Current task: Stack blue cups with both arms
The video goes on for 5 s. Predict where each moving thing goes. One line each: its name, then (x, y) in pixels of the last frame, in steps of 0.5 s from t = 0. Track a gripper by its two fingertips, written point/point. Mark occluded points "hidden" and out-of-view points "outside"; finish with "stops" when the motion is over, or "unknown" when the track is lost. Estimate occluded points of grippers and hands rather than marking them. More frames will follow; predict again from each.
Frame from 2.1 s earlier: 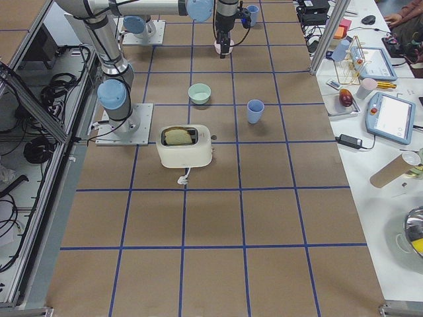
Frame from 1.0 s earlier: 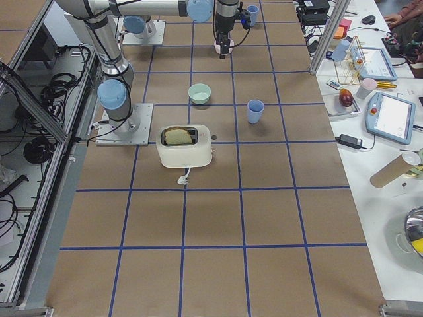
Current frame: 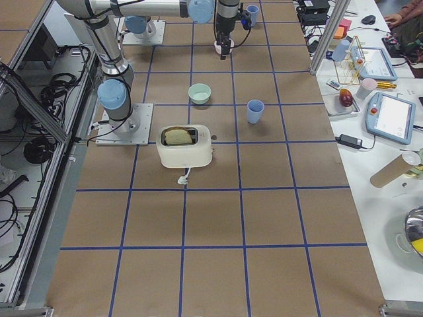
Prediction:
blue cup: (255, 111) (255, 111) (255, 111) (255, 111) (255, 111) (255, 111) (255, 111) (255, 112) (254, 111) (254, 108) (256, 101)
blue cup: (252, 15) (252, 15) (252, 15) (252, 15) (252, 15) (259, 13) (263, 26) (267, 43) hidden hidden hidden
robot's left gripper: outside (252, 3)/(252, 11) (253, 9)/(252, 17) (252, 13)/(251, 18) (253, 15)/(253, 16) (260, 14)/(260, 14) (269, 23)/(269, 23) (270, 43)/(270, 43) (263, 60)/(263, 60) (261, 63)/(261, 63) (259, 64)/(260, 64)
robot's right gripper: (219, 46)/(222, 59) (220, 47)/(223, 61) (229, 56)/(232, 69) (250, 76)/(252, 91) (267, 93)/(271, 107) (263, 104)/(267, 118) (256, 108)/(260, 122) (255, 112)/(257, 120) (254, 115)/(254, 116) (258, 110)/(258, 110) (259, 100)/(259, 101)

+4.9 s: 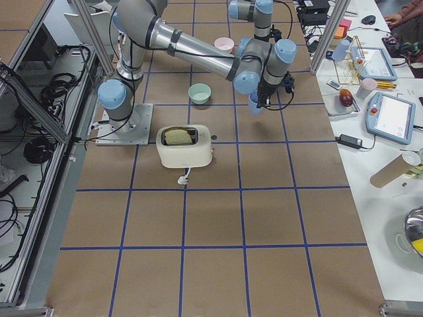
blue cup: (256, 103) (255, 86) (257, 72) (259, 59) (261, 47) (261, 47) (262, 47) (261, 50) (260, 54) (260, 57) (260, 57)
robot's left gripper: (259, 64)/(260, 64) (259, 64)/(260, 66) (261, 48)/(264, 57) (261, 16)/(263, 25) outside/(247, 1) outside outside stops
robot's right gripper: (259, 102)/(259, 103) (257, 89)/(257, 90) (255, 78)/(255, 79) (257, 64)/(257, 64) (259, 45)/(259, 46) (260, 43)/(260, 44) (260, 47)/(260, 48) (261, 49)/(260, 49) (261, 47)/(260, 52) (263, 41)/(261, 53) (255, 46)/(255, 57)

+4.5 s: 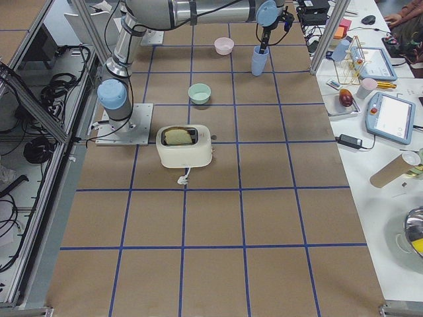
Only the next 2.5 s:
robot's right gripper: (263, 41)/(261, 53) (255, 46)/(255, 57) (234, 50)/(233, 62) (227, 47)/(225, 59) stops

